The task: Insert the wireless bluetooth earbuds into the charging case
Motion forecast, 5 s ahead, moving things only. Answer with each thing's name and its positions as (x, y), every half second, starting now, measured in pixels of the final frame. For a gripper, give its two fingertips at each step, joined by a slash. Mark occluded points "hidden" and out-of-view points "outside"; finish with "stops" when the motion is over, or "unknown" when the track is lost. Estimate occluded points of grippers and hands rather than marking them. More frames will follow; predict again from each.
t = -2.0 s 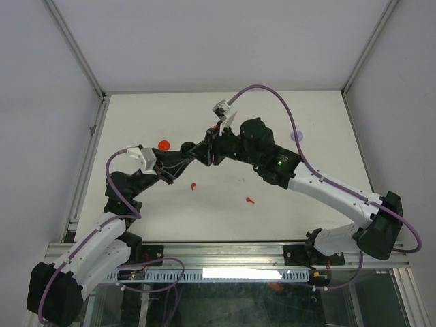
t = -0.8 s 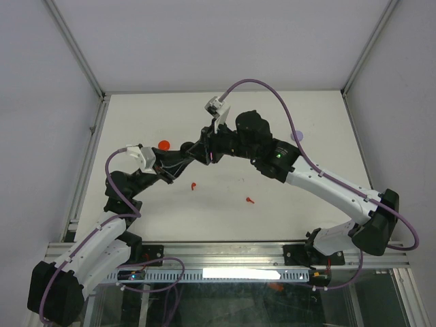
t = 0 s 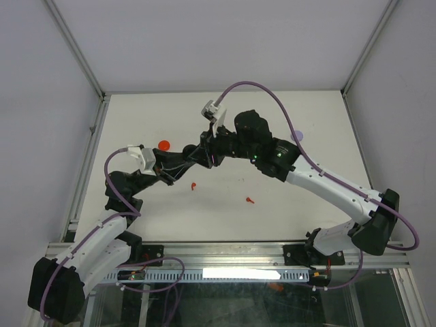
black charging case: (190, 151) (192, 155) (193, 156) (189, 150) (186, 145) (185, 144) (187, 146) (191, 151) (191, 153) (191, 149) (191, 149)
robot's left gripper: (193, 155)/(196, 159) (197, 160)/(199, 164) (197, 160)/(198, 165) (193, 153)/(195, 157) (189, 146)/(192, 150) (189, 147)/(192, 150) (191, 148)/(193, 152) (195, 153)/(198, 158) (197, 156)/(199, 160) (195, 152)/(197, 156) (195, 152)/(197, 156)
robot's right gripper: (188, 158)/(192, 152) (191, 164)/(194, 157) (191, 167)/(195, 157) (189, 157)/(198, 147) (188, 145)/(198, 140) (187, 144)/(193, 141) (188, 144)/(191, 142) (186, 148)/(189, 146) (186, 152)/(190, 148) (194, 148)/(200, 144) (189, 147)/(195, 143)

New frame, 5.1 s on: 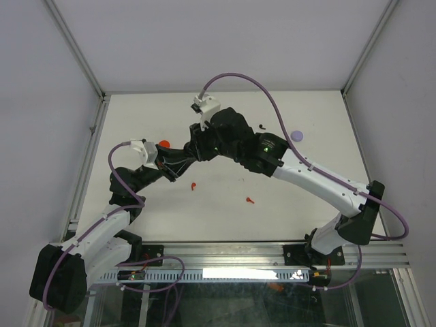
black charging case: (191, 149) (191, 149) (194, 154) (197, 160) (197, 161) (198, 159) (192, 150) stops
robot's left gripper: (195, 152)/(197, 156) (195, 152)/(197, 156) (198, 158)/(200, 162) (201, 164)/(202, 169) (201, 165)/(202, 170) (200, 163)/(202, 167) (195, 153)/(197, 157) stops
robot's right gripper: (188, 148)/(194, 144) (190, 148)/(192, 146) (192, 155)/(194, 153) (194, 163)/(195, 160) (192, 169)/(195, 160) (200, 158)/(206, 147) (226, 133)/(237, 126) (257, 129)/(267, 127) (259, 120)/(267, 118) (258, 124)/(264, 122) (258, 127)/(263, 125)

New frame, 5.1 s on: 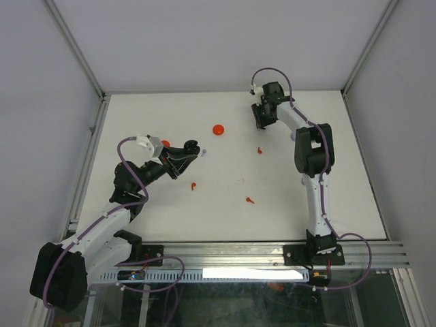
black earbud: (262, 127) (262, 127) (254, 144) (250, 166) (254, 178) (256, 181) (256, 181) (255, 179) (253, 175) hidden hidden
robot's right gripper: (258, 127)/(263, 125) (259, 126)/(261, 125) (250, 142)/(252, 142) (249, 166)/(251, 166) (251, 176)/(253, 175) (253, 179)/(257, 177) (252, 180)/(256, 177) (253, 180)/(255, 178) (250, 173)/(252, 172) (232, 149)/(234, 148) (216, 141)/(218, 139)

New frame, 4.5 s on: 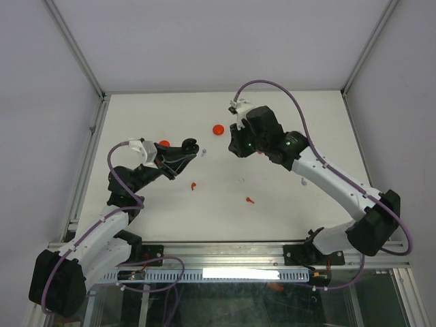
black charging case: (190, 146) (191, 148) (191, 149) (190, 149) (190, 149) (190, 151) (190, 151) (189, 151) (190, 151) (192, 154) (194, 157)
robot's left gripper: (192, 149)/(195, 153) (193, 151)/(196, 155) (194, 152)/(196, 156) (193, 151)/(196, 156) (194, 152)/(196, 157) (194, 153)/(196, 158) (194, 154)/(196, 159) (193, 154)/(195, 158) (193, 153)/(195, 158) (196, 157)/(197, 162) (197, 160)/(199, 165)
robot's right gripper: (231, 147)/(233, 146) (215, 140)/(217, 139) (201, 143)/(202, 142) (193, 148)/(194, 146) (192, 147)/(193, 146) (192, 150)/(193, 148) (193, 150)/(194, 148) (193, 150)/(195, 148) (196, 153)/(202, 146) (190, 156)/(198, 141) (188, 167)/(194, 154)

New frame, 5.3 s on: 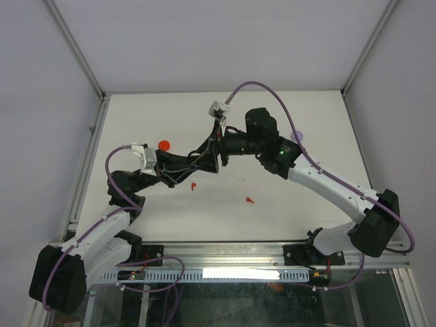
black charging case: (194, 157) (198, 155) (200, 154) hidden hidden (166, 181) stops
robot's left gripper: (198, 159)/(199, 164) (199, 159)/(200, 163) (197, 160)/(199, 161) (175, 175)/(177, 173) (164, 185)/(172, 176) (151, 177)/(169, 164) (148, 153)/(169, 142) (152, 152)/(172, 142) (155, 150)/(168, 143) (158, 152)/(167, 147) (174, 146)/(186, 146)
robot's right gripper: (190, 166)/(195, 154) (197, 164)/(202, 151) (220, 165)/(233, 155) (234, 172)/(248, 163) stops

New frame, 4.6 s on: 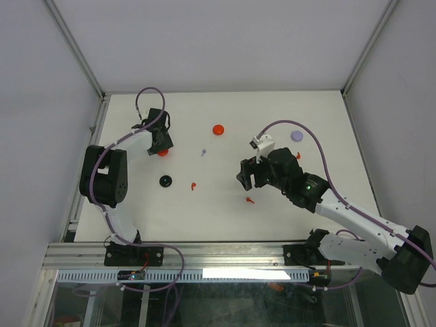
red charging case: (162, 151) hidden hidden hidden (215, 157) (216, 158) (219, 160) (224, 163) (229, 166) (229, 169) (225, 172)
robot's left gripper: (158, 152)/(168, 148) (179, 146)/(190, 148) (198, 150)/(207, 158) (212, 152)/(218, 165) (217, 151)/(222, 164) (218, 150)/(223, 165) (211, 145)/(223, 169) (202, 143)/(218, 158) (218, 154)/(225, 166) (221, 157)/(227, 168) (219, 154)/(225, 164)
robot's right gripper: (238, 176)/(253, 167) (235, 173)/(249, 166) (228, 169)/(240, 164) (223, 160)/(232, 156) (217, 159)/(223, 156) (215, 162)/(218, 160) (223, 160)/(225, 158) (230, 164)/(231, 162) (230, 170)/(230, 166) (230, 172)/(230, 168) (226, 179)/(226, 174)

